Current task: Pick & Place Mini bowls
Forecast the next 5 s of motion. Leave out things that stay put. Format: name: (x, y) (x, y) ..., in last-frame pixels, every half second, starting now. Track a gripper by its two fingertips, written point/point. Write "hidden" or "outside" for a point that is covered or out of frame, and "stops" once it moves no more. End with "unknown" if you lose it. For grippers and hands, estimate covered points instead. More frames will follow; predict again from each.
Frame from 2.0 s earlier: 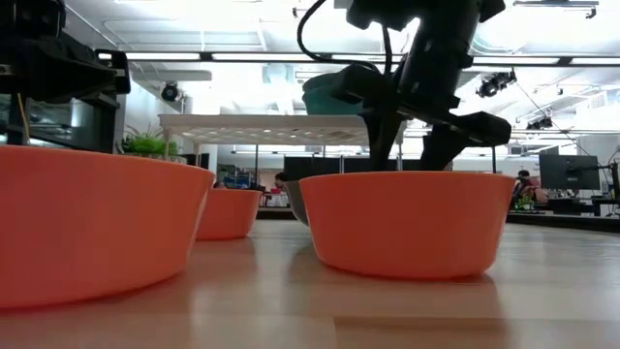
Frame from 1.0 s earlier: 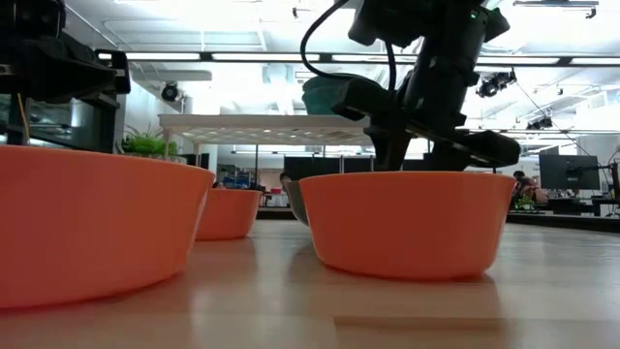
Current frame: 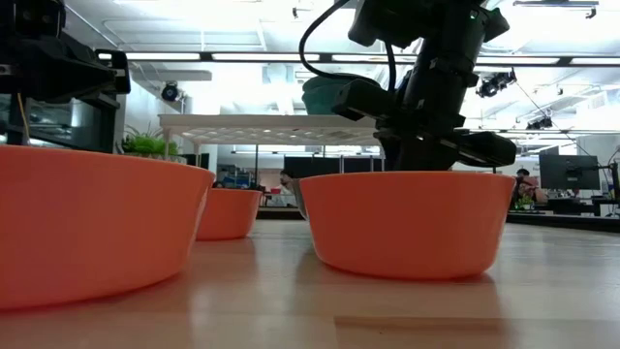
green mini bowl: (354, 207) (350, 208) (346, 208) (344, 208) (341, 205) (335, 201) (333, 189) (331, 176) (362, 130) (401, 76) (441, 21)
right gripper: (400, 201)/(406, 203) (397, 199)/(403, 201) (394, 198)/(400, 200) (392, 197)/(398, 199) (388, 195)/(394, 197) (381, 191)/(387, 193) (379, 183)/(385, 186) (378, 175)/(385, 178) (408, 130)/(415, 133) (445, 75)/(453, 79) (482, 20)/(491, 24)

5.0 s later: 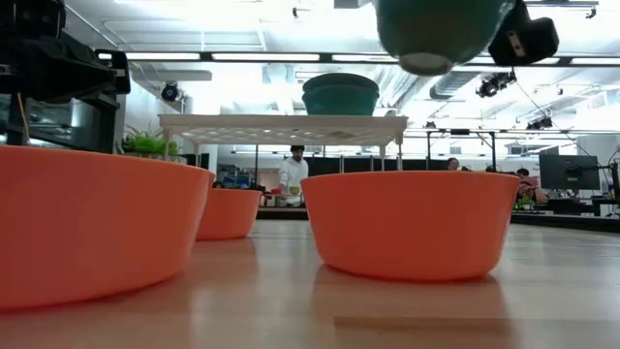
green mini bowl: (441, 21) (453, 4) (432, 0) (364, 34) (341, 53) (342, 63) (342, 73) (342, 76) (341, 73) (338, 77) (340, 79)
right gripper: (482, 20)/(491, 24) (490, 6)/(497, 10) (460, 6)/(466, 10) (391, 36)/(396, 39) (368, 57)/(373, 60) (369, 67)/(374, 69) (369, 76)/(374, 78) (369, 78)/(374, 80) (369, 75)/(374, 77) (366, 79)/(371, 80) (368, 80)/(373, 82)

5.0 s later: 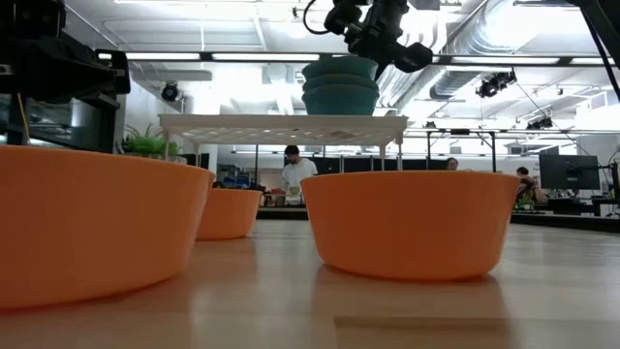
right gripper: (368, 80)/(373, 82) (367, 84)/(372, 86) (366, 84)/(376, 86) (362, 81)/(380, 85) (369, 76)/(383, 81) (375, 69)/(386, 76) (375, 57)/(382, 62) (369, 51)/(373, 55) (357, 62)/(361, 66) (361, 74)/(365, 78) (358, 74)/(362, 78)

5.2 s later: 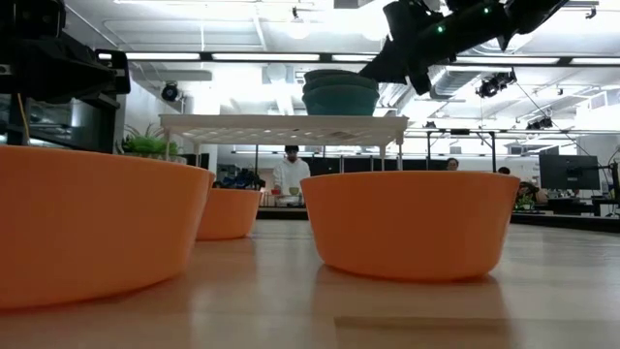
right gripper: (356, 74)/(360, 78) (330, 55)/(334, 59) (318, 54)/(322, 58) (307, 54)/(310, 57) (321, 37)/(325, 41) (387, 6)/(408, 7) (445, 19)/(490, 27) (458, 67)/(537, 51) (446, 116)/(543, 87) (431, 164)/(526, 155) (446, 204)/(535, 205)

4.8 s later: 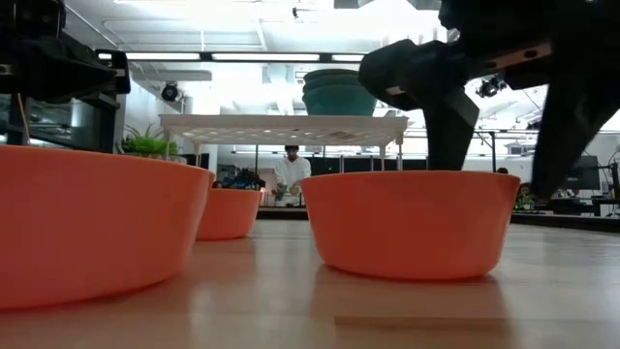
orange mini bowl: (410, 226) (408, 225) (407, 225) (405, 220) (403, 208) (381, 147) (337, 55) (302, 24) (285, 16) (280, 23) (274, 31)
left gripper: (116, 75)/(105, 77) (121, 78)/(109, 80) (125, 81)/(114, 83) (129, 84)/(117, 86) (131, 86)/(120, 88) (133, 87)/(121, 89) (132, 77)/(120, 80) (130, 51)/(118, 56) (140, 37)/(139, 37) (159, 31)/(176, 20) (178, 25)/(214, 3)
right gripper: (441, 201)/(538, 202) (455, 209)/(531, 211) (468, 218)/(524, 220) (472, 217)/(509, 220) (462, 202)/(482, 205) (430, 130)/(440, 134) (392, 37)/(403, 42) outside outside outside outside

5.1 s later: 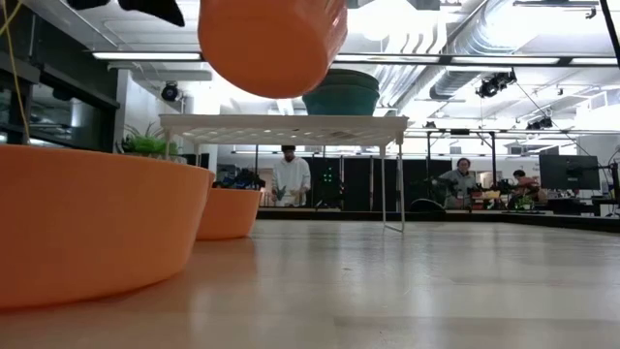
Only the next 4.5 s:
orange mini bowl: (273, 32) (251, 22) (245, 24) (247, 31) (243, 43) (220, 55) (217, 79) (228, 96) (237, 106) (239, 110)
left gripper: (182, 24)/(221, 0) (181, 48)/(211, 18) (178, 51)/(196, 36) (192, 51)/(200, 43) (201, 56)/(208, 50) (188, 60)/(194, 55) (195, 81)/(201, 77) (209, 101)/(214, 96) (217, 112)/(223, 107) (219, 116)/(225, 111)

